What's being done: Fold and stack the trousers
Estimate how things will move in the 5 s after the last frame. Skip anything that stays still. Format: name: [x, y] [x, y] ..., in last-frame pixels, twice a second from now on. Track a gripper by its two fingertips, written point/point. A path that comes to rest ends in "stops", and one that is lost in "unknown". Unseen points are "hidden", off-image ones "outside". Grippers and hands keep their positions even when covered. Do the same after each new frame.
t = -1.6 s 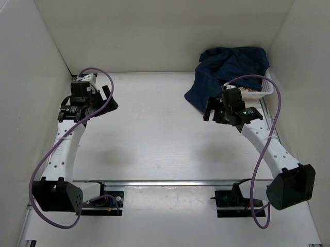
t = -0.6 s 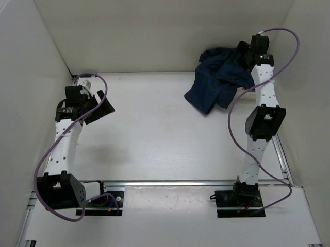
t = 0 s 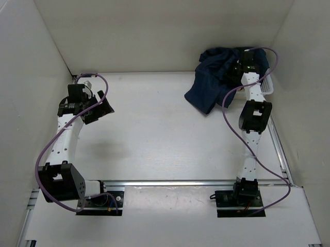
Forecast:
dark blue denim trousers: [227, 74] [217, 72] [204, 81] [181, 131] [182, 131] [178, 125] [140, 71] [151, 96] [167, 119] [183, 131] [183, 131]
robot's left gripper: [98, 118]/[113, 111] [100, 119]/[115, 111] [86, 101]/[102, 91] [104, 106]/[119, 99] [145, 129]/[161, 127] [154, 125]/[154, 125] [103, 92]/[103, 92] [146, 105]/[146, 105] [197, 99]/[197, 100] [149, 87]/[149, 87] [143, 115]/[157, 111]
robot's right gripper: [223, 76]/[227, 78] [234, 59]/[234, 59] [179, 61]/[179, 61] [208, 118]/[215, 119] [205, 108]/[219, 114] [203, 99]/[203, 99] [169, 50]/[169, 50] [190, 83]/[205, 87] [228, 106]/[246, 111] [223, 120]/[228, 122] [216, 142]/[230, 151]

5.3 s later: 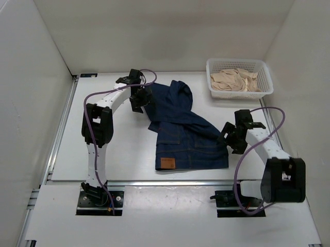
dark blue denim trousers: [183, 131] [185, 124] [189, 119] [192, 116] [182, 85] [182, 103] [184, 127] [185, 125] [194, 116] [186, 106] [188, 116]
robot's left gripper: [144, 113]/[155, 108] [149, 109]/[149, 109] [138, 111]/[149, 106] [146, 107]/[146, 107] [117, 52]/[117, 52] [103, 91]/[118, 85] [107, 126]/[117, 120] [113, 150]/[125, 139] [120, 140]/[120, 140] [97, 73]/[97, 73] [90, 81]/[102, 75]
robot's right gripper: [218, 144]/[232, 152] [222, 127]/[222, 127] [226, 114]/[226, 114] [226, 116]/[226, 116] [235, 70]/[235, 70] [235, 125]/[253, 133] [227, 147]/[230, 149] [226, 142]/[234, 156] [236, 136]/[236, 136] [247, 94]/[247, 94] [238, 139]/[238, 139]

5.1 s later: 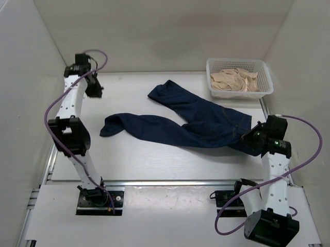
dark blue denim trousers: [192, 122] [192, 122] [191, 116] [190, 111] [187, 127] [187, 131] [187, 131] [186, 132] [182, 135] stops
robot's left gripper: [99, 97]/[100, 96] [108, 129]/[118, 123] [112, 128]/[112, 128] [75, 78]/[75, 78] [70, 106]/[79, 99] [89, 129]/[102, 119] [98, 132]/[105, 126] [94, 122]/[94, 122] [77, 114]/[83, 108] [98, 106]/[111, 99] [107, 113]/[122, 107]
robot's right gripper: [240, 137]/[240, 137] [240, 132]/[240, 132] [239, 131]/[239, 131] [245, 116]/[245, 116] [241, 125]/[252, 138] [237, 133]/[241, 137] [234, 130]/[241, 137] [233, 130]/[241, 140] [225, 153]/[230, 159] [209, 117]/[210, 117] [185, 109]/[191, 110]

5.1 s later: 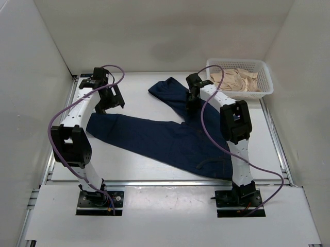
dark blue denim trousers: [180, 137] [180, 145] [180, 145] [180, 144] [180, 144] [177, 142] [174, 140] [174, 140] [174, 140] [172, 139] [165, 138]
robot's left gripper: [107, 114]/[122, 107] [123, 104]/[138, 100] [145, 118]/[160, 117] [144, 123]/[157, 121] [152, 119]/[152, 119] [151, 79]/[151, 79] [151, 100]/[151, 100] [111, 100]/[120, 96] [120, 106]/[121, 106] [90, 81]/[90, 81] [70, 80]/[70, 80]
robot's right gripper: [188, 114]/[189, 114] [199, 139]/[201, 139] [220, 118]/[231, 123] [238, 128]/[245, 136] [242, 129]/[242, 129] [241, 129]/[241, 129] [244, 132]/[244, 132] [243, 131]/[243, 131] [243, 131]/[243, 131] [248, 126]/[248, 126] [248, 112]/[249, 113]

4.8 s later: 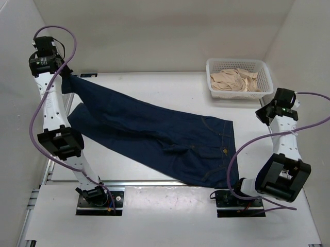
dark blue denim trousers: [164, 137] [165, 138] [166, 138] [173, 136] [177, 137] stops
robot's left gripper: [67, 76]/[67, 76] [75, 84]/[75, 84] [77, 81]/[77, 81] [85, 80]/[85, 80] [92, 83]/[104, 77] [93, 69]/[93, 69] [107, 100]/[115, 94] [111, 98]/[111, 98] [100, 92]/[104, 89] [107, 102]/[114, 98] [110, 98]/[114, 95]
robot's right gripper: [258, 116]/[258, 116] [228, 119]/[238, 126] [232, 124]/[232, 124] [252, 125]/[252, 125] [260, 130]/[260, 130] [255, 125]/[262, 132] [254, 122]/[262, 129] [253, 122]/[260, 128] [252, 121]/[259, 127] stops

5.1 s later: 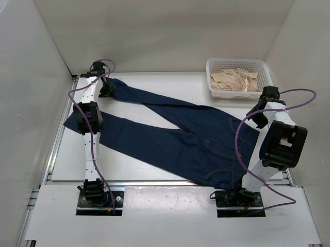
dark blue denim trousers: [179, 138] [178, 138] [175, 136] [174, 135] [174, 135] [174, 132] [173, 130] [173, 130] [173, 125] [173, 123] [173, 122]
robot's left gripper: [112, 96]/[113, 95] [107, 97]/[107, 97] [100, 72]/[112, 64] [93, 78]/[102, 72] [93, 126]/[101, 121] [93, 121]/[101, 116] [85, 128]/[97, 119] [89, 134]/[99, 125] [86, 130]/[97, 121] [75, 141]/[83, 130] [78, 141]/[82, 135]
robot's right gripper: [250, 120]/[257, 127] [250, 120]/[257, 126] [249, 119]/[256, 126] [242, 117]/[249, 123] [224, 125]/[232, 131] [219, 130]/[227, 134] [222, 110]/[230, 114] [214, 154]/[220, 158] [221, 142]/[226, 147] [230, 129]/[237, 135] [226, 133]/[237, 140]

